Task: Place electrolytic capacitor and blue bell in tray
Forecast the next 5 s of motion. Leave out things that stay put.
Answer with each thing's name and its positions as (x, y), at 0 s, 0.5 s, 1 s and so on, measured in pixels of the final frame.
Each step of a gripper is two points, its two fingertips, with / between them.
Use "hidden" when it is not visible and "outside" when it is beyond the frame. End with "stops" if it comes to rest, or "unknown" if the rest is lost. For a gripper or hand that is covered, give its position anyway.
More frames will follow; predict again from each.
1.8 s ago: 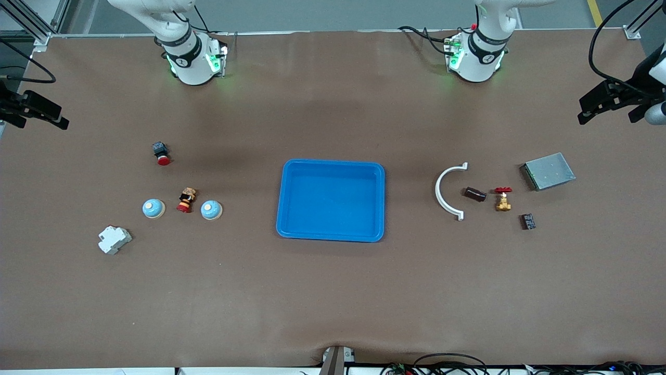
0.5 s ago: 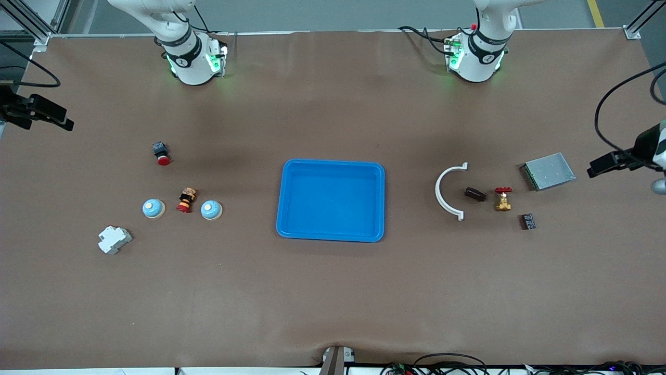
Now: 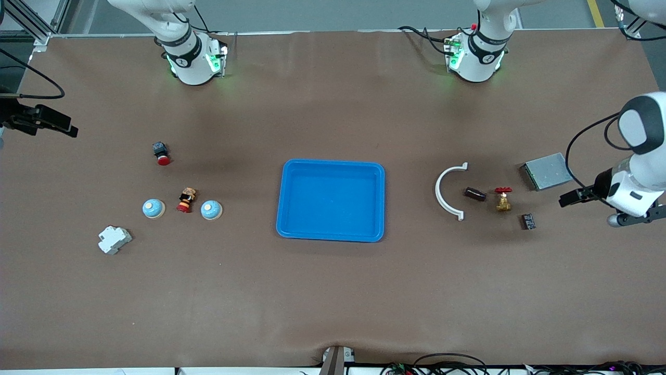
black electrolytic capacitor with stripe: (528, 221) (528, 221) (528, 221) (531, 222) (524, 214) (477, 206) (417, 191) (391, 191) (367, 191) (357, 190) (358, 189)
robot's left gripper: (563, 203)/(593, 197) (539, 220)/(566, 214) (523, 222)/(544, 218) (526, 222)/(535, 220) (520, 214)/(529, 211) (471, 207)/(480, 203) (416, 191)/(424, 185) (369, 184)/(376, 177) (357, 186)/(362, 179) (353, 195)/(366, 176) (384, 199)/(399, 174)
robot's right gripper: (39, 132)/(76, 134) (29, 134)/(66, 137) (52, 148)/(89, 149) (83, 168)/(117, 168) (104, 183)/(135, 183) (115, 195)/(145, 193) (116, 203)/(144, 198) (126, 206)/(153, 202) (130, 210)/(157, 206) (135, 210)/(160, 206) (137, 209)/(163, 205)

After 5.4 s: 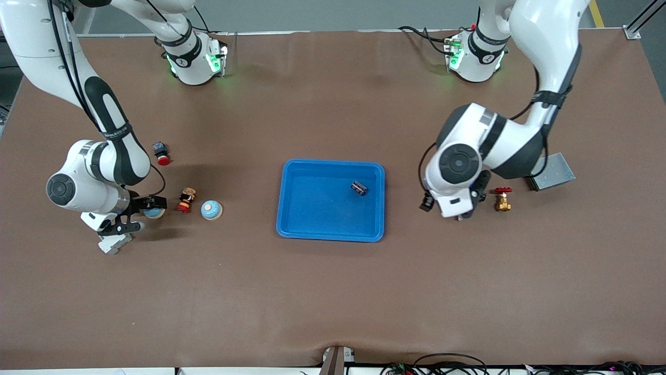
dark brown electrolytic capacitor: hidden (475, 194) (475, 194) (475, 194) (475, 194) (474, 194) (470, 198) (467, 201) (430, 203) (387, 205) (365, 210)
blue bell: (153, 208) (153, 208) (153, 208) (156, 201) (179, 190) (226, 182) (259, 181) (292, 180) (300, 182) stops
robot's left gripper: (426, 200)/(440, 173) (474, 200)/(483, 171) (476, 199)/(483, 172) (478, 202)/(485, 178) (477, 206)/(483, 184) (474, 203)/(478, 189) (472, 205)/(474, 197) (469, 208)/(472, 199) (433, 211)/(435, 202) (385, 209)/(387, 200) (366, 214)/(367, 206)
robot's right gripper: (138, 210)/(164, 206) (141, 210)/(164, 207) (145, 210)/(162, 208) (145, 201)/(163, 199) (170, 189)/(189, 191) (221, 177)/(239, 183) (258, 175)/(275, 182) (288, 174)/(304, 183) (293, 179)/(309, 186) stops

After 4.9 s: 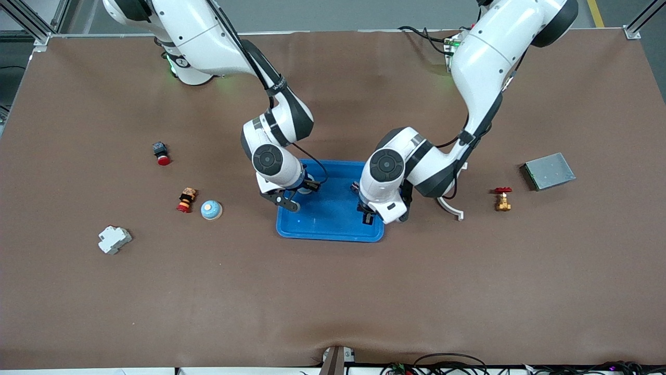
robot's left gripper: (367, 213)/(369, 205) (363, 218)/(365, 207) (370, 233)/(377, 206) (408, 233)/(423, 206) (456, 228)/(483, 208) (517, 205)/(551, 188) (550, 165)/(590, 154) (565, 125)/(608, 117) (562, 120)/(605, 112) stops
robot's right gripper: (298, 179)/(314, 187) (294, 179)/(317, 190) (265, 178)/(292, 187) (221, 190)/(252, 191) (195, 207)/(225, 199) (189, 215)/(216, 201) (184, 219)/(208, 202) (191, 217)/(214, 200) (196, 219)/(219, 202) stops

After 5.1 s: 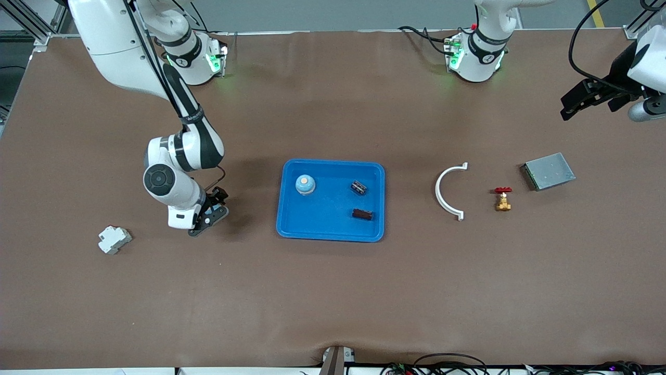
blue bell: (211, 209) (211, 209) (211, 209) (220, 207) (240, 202) (260, 198) (280, 201) (293, 205) (302, 206) stops
robot's left gripper: (565, 117)/(608, 109) (569, 117)/(612, 109) (572, 116)/(615, 108) (566, 118)/(609, 110) (566, 116)/(610, 110) (568, 117)/(612, 113) (563, 119)/(607, 115) (563, 121)/(607, 118) (559, 128)/(602, 126) (560, 130)/(603, 128) (569, 125)/(614, 124)
robot's right gripper: (200, 219)/(222, 203) (201, 219)/(221, 204) (204, 218)/(220, 206) (206, 215)/(221, 204) (220, 206)/(238, 199) (254, 196)/(274, 197) (275, 198)/(294, 204) (284, 201)/(301, 208) (295, 201)/(312, 208) stops

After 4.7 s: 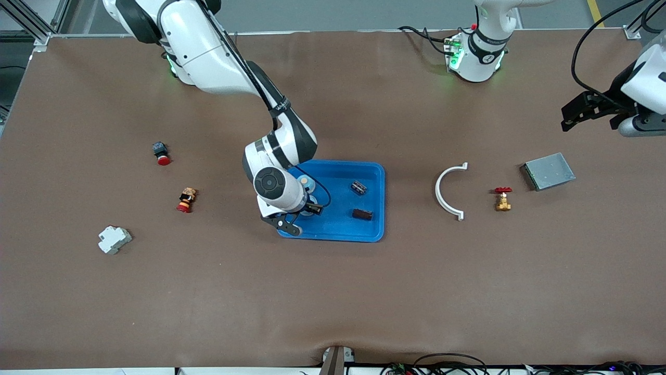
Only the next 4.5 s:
robot's right gripper: (299, 202)/(316, 210) (296, 200)/(319, 210) (291, 185)/(317, 196) (258, 171)/(288, 179) (199, 150)/(233, 152) (112, 134)/(146, 132) (57, 125)/(94, 124) (29, 122)/(70, 122) (32, 120)/(72, 119) (25, 108)/(66, 107)

